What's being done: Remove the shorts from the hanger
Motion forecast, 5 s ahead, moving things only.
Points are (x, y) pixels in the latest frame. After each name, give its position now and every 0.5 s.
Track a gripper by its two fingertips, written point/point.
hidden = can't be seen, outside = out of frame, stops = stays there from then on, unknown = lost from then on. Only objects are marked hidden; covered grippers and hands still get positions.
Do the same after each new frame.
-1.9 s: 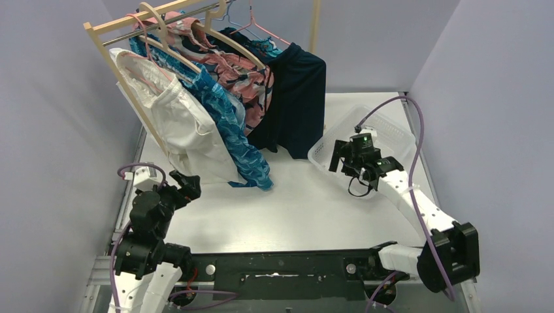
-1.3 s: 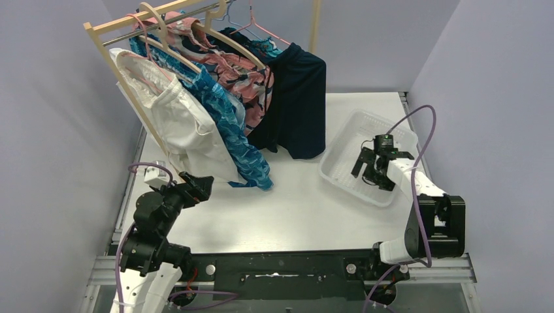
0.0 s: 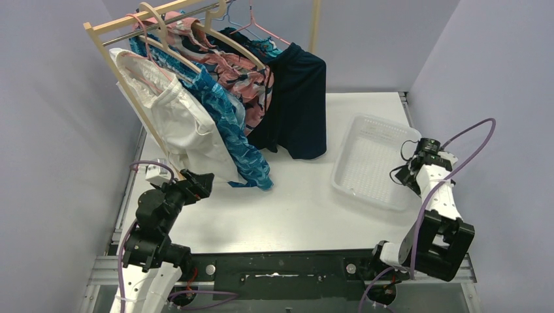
white plastic basket: (377, 161) (380, 161) (383, 161) (401, 159) (408, 157) stops
robot's left gripper: (193, 178)/(212, 173) (193, 179)/(213, 174) (193, 179)/(212, 173) (192, 181)/(211, 173) (192, 181)/(211, 173) (178, 177)/(201, 168) (166, 181)/(187, 169) stops
robot's right gripper: (407, 185)/(427, 202) (379, 147)/(402, 161) (334, 174)/(359, 178) (366, 170)/(392, 176) (332, 158)/(353, 162) (279, 193)/(299, 180) (258, 198)/(278, 179) (232, 180)/(253, 160) (198, 141)/(217, 124) (193, 118)/(208, 106) (193, 114)/(193, 114)

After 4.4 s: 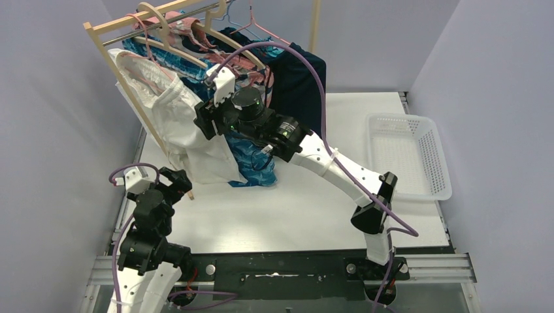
white shorts: (179, 123) (178, 121) (178, 120) (188, 125) (199, 134) (205, 139) (209, 140) (224, 165) (247, 202) (255, 218) (252, 221)
pink wire hanger: (156, 69) (154, 67) (153, 64) (163, 63) (174, 68) (174, 73) (180, 78) (200, 117) (233, 174) (247, 190) (241, 193)
robot's left gripper: (163, 183)/(183, 170) (165, 182)/(183, 170) (166, 181)/(185, 170) (167, 181)/(186, 170) (168, 181)/(187, 170) (168, 181)/(186, 170) (167, 181)/(186, 170) (167, 181)/(186, 170) (179, 180)/(200, 172) (221, 183)/(235, 182) (237, 182)/(246, 181)
robot's right gripper: (196, 121)/(211, 109) (191, 117)/(193, 116) (191, 106)/(192, 106) (196, 99)/(197, 99) (210, 104)/(210, 104) (202, 97)/(202, 96) (205, 99)/(206, 98) (227, 121)/(227, 120) (275, 198)/(275, 198) (288, 205)/(288, 204) (281, 209)/(282, 209)

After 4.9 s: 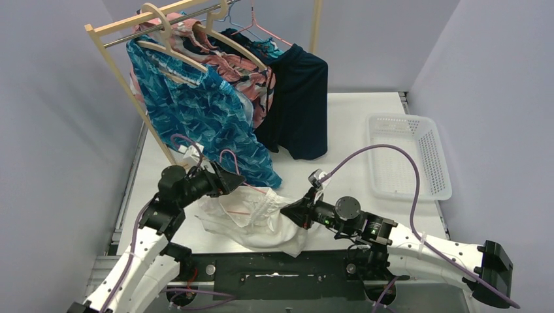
pink wire hanger: (242, 192) (237, 195) (231, 199) (225, 201) (225, 198) (227, 194) (228, 192) (230, 193) stops
robot's left gripper: (234, 178)/(244, 177) (234, 176)/(238, 176) (224, 178)/(224, 178) (220, 179)/(220, 179) (220, 177)/(220, 177) (215, 175)/(216, 175) (213, 176)/(213, 176) (211, 176)/(211, 176) (210, 175)/(210, 175) (216, 177)/(216, 177) (217, 177)/(217, 177)
robot's right gripper: (282, 209)/(282, 208) (278, 211)/(278, 211) (269, 200)/(284, 190) (249, 199)/(259, 193) (256, 197)/(258, 196) (287, 173)/(289, 173) (295, 188)/(297, 188) (287, 191)/(292, 189) (283, 189)/(298, 182) (275, 194)/(286, 185) (276, 199)/(277, 198)

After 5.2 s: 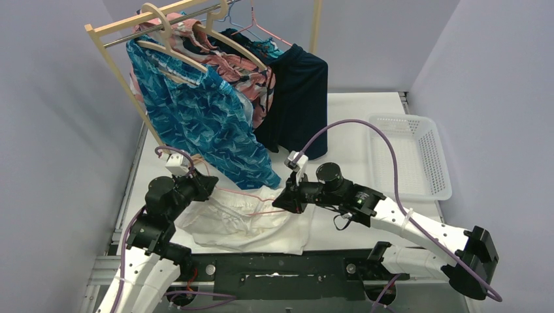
pink wire hanger: (231, 198) (237, 191) (237, 180) (244, 167) (243, 167) (241, 176) (239, 180) (241, 178) (239, 175) (232, 168) (228, 173)
robot's left gripper: (216, 177)/(217, 177) (207, 176)/(222, 177) (184, 172)/(201, 169) (184, 174)/(201, 169) (191, 173)/(208, 170) (215, 157)/(225, 154) (225, 155)/(225, 155) (221, 152)/(221, 152) (220, 148)/(220, 148) (217, 139)/(217, 139) (215, 145)/(215, 145)
robot's right gripper: (275, 201)/(275, 201) (277, 197)/(277, 197) (283, 186)/(283, 186) (290, 170)/(290, 170) (288, 167)/(289, 166) (283, 177)/(283, 176) (279, 181)/(280, 180) (281, 190)/(292, 176) (289, 194)/(301, 169) (280, 186)/(294, 165) (277, 183)/(279, 180)

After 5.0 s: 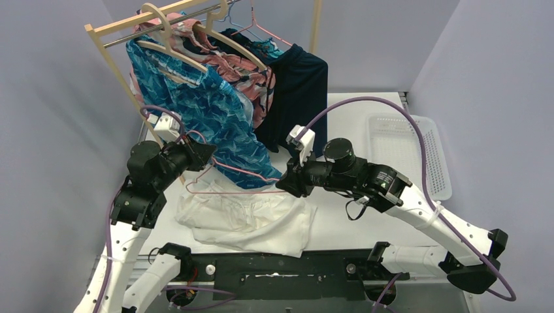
white shorts: (248, 219) (248, 219) (248, 219) (248, 219) (248, 219) (248, 219) (248, 219) (248, 219) (248, 219) (259, 225) (278, 220)
pink wire hanger: (228, 173) (227, 160) (220, 147) (200, 121) (172, 77) (144, 69) (139, 84) (141, 86) stops
robot's left gripper: (215, 145)/(215, 145) (199, 149)/(217, 149) (159, 173)/(179, 164) (160, 184)/(179, 173) (163, 185)/(182, 174) stops
robot's right gripper: (277, 183)/(278, 181) (275, 180)/(275, 180) (266, 171)/(267, 171) (245, 152)/(245, 152) (214, 120)/(214, 120) (185, 112)/(186, 112) (200, 157)/(217, 142) (246, 198)/(264, 183) (239, 206)/(256, 189) (249, 206)/(254, 201) (293, 187)/(293, 186)

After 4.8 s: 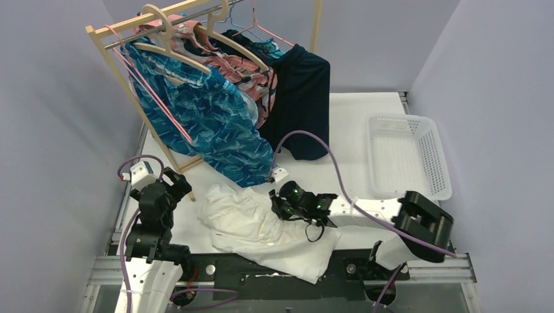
white shorts: (268, 231) (288, 209) (284, 218) (279, 228) (281, 227) (278, 219) (302, 203) (343, 176) (391, 144) (414, 135) (404, 151)
robot's left gripper: (163, 187)/(181, 176) (164, 187)/(182, 176) (165, 187)/(183, 176) (165, 187)/(183, 176) (166, 187)/(184, 176) (166, 187)/(184, 176) (166, 187)/(184, 176) (180, 183)/(201, 173) (184, 179)/(207, 173) (185, 180)/(207, 174) (181, 182)/(203, 175)
robot's right gripper: (275, 206)/(276, 206) (313, 169)/(314, 169) (280, 230)/(282, 228) (280, 205)/(302, 194) (278, 224)/(299, 214) (277, 214)/(284, 211) (311, 191)/(313, 191) (356, 158)/(359, 158) (409, 109)/(413, 111) (427, 111)/(430, 112) (412, 124)/(414, 126)

